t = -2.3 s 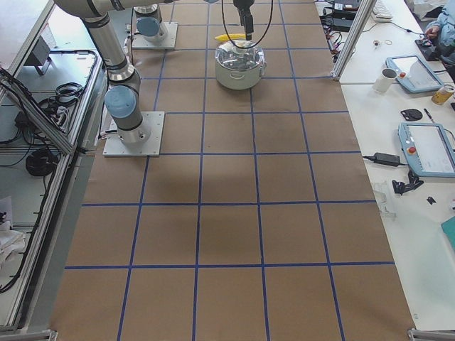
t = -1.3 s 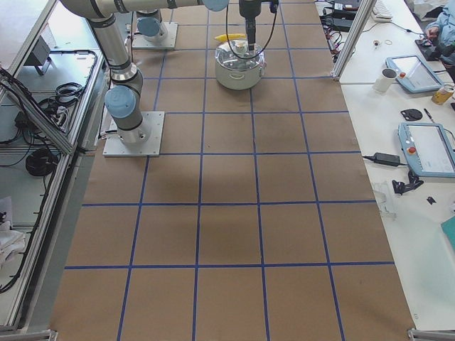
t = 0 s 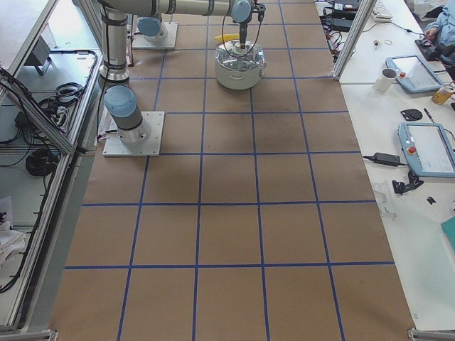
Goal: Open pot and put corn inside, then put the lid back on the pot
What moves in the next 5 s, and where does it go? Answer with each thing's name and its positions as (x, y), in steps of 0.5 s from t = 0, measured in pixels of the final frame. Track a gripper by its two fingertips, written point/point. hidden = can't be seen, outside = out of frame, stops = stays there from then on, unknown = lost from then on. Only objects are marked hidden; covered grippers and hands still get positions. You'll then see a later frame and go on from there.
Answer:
glass pot lid: (240, 55) (240, 55) (242, 52) (245, 49) (249, 64) (252, 76) stops
yellow corn cob: (230, 37) (230, 37) (230, 37) (230, 37) (230, 37) (231, 36) (231, 33) (232, 29) (233, 20) (235, 10) (236, 14)
robot's left gripper: (235, 14)/(233, 21) (233, 19)/(230, 26) (233, 23)/(231, 30) (235, 29)/(232, 36) (235, 31)/(233, 39) (235, 33)/(233, 40) (234, 35)/(233, 39) (234, 26)/(234, 29) (237, 3)/(238, 6) (245, 0)/(247, 2) (245, 14)/(246, 16)
robot's right gripper: (245, 38)/(243, 49) (242, 42)/(242, 50) (241, 45)/(241, 50) (247, 37)/(247, 43) (254, 51)/(256, 58) (253, 65)/(255, 73) stops

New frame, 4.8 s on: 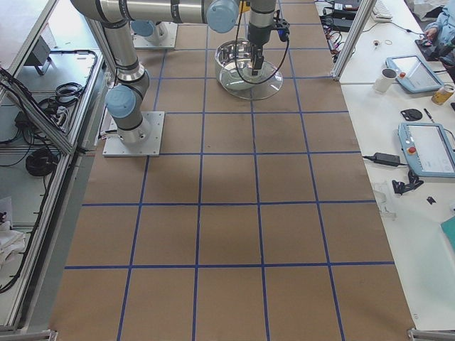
glass pot lid: (251, 79) (251, 80) (251, 80) (251, 80) (251, 80) (251, 80) (251, 69) (250, 53) (244, 46) (239, 42) (240, 49)
yellow corn cob: (235, 5) (237, 24) (238, 36) (238, 48) (239, 55) (239, 61) stops
robot's left gripper: (246, 5)/(248, 7) (244, 22)/(245, 24) (245, 40)/(245, 42) (244, 47)/(244, 49) (241, 51)/(241, 55) (243, 38)/(242, 47) (248, 19)/(249, 28) outside/(251, 3) outside outside outside
robot's right gripper: (253, 67)/(255, 75) (253, 67)/(255, 75) (253, 67)/(255, 75) (253, 67)/(255, 75) (253, 67)/(255, 75) (253, 67)/(255, 75) (255, 64)/(257, 72) (254, 43)/(254, 50) (245, 30)/(245, 37) (240, 35)/(240, 41) (242, 40)/(242, 46)

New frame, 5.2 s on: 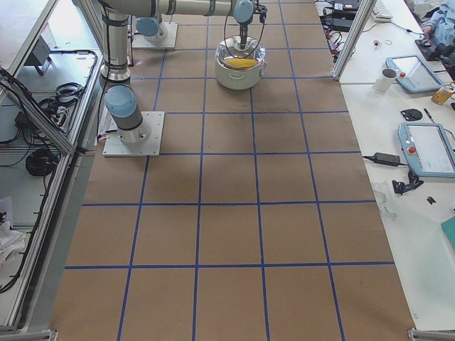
robot's right gripper: (243, 42)/(243, 48) (243, 44)/(243, 50) (241, 45)/(242, 51) (241, 45)/(241, 51) (242, 45)/(241, 51) (242, 45)/(241, 51) (241, 45)/(241, 51) (241, 45)/(241, 51) (241, 45)/(241, 51) (241, 43)/(241, 52) (244, 33)/(244, 45)

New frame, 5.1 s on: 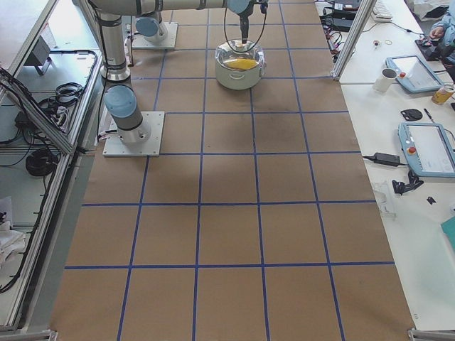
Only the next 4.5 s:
robot's right gripper: (243, 31)/(244, 43) (245, 32)/(250, 44) (245, 40)/(250, 53) (246, 39)/(249, 53) (246, 36)/(247, 49) stops

